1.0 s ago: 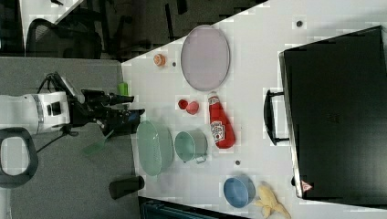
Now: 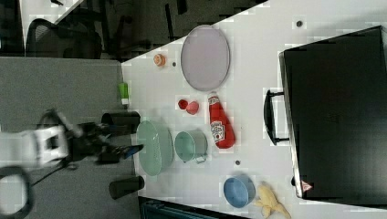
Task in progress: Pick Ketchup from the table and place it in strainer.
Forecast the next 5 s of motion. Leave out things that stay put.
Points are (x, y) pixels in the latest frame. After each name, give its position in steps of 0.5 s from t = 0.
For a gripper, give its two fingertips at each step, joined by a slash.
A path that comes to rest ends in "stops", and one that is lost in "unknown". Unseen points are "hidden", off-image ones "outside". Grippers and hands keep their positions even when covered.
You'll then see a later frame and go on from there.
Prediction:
red ketchup bottle: (221, 123) (221, 123) (221, 123) (221, 122) (222, 122) (217, 121) (188, 121) (159, 120) (136, 134) (126, 144) (136, 146)
black robot gripper: (130, 130)/(143, 146) (170, 142)/(181, 142) (182, 130)/(192, 129) (196, 130)/(207, 130) (209, 131)/(221, 132) (214, 132)/(228, 133) (185, 133)/(199, 133) (157, 133)/(170, 134) (134, 147)/(146, 147) (121, 155)/(132, 155) (124, 152)/(134, 151)

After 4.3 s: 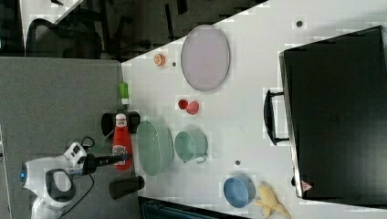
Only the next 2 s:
red ketchup bottle: (122, 144) (133, 145) (143, 147) (154, 148) (154, 148)
black robot gripper: (120, 156)/(131, 156) (123, 153)/(134, 153) (125, 150)/(136, 149) (128, 147)/(138, 145) (129, 127)/(141, 137)

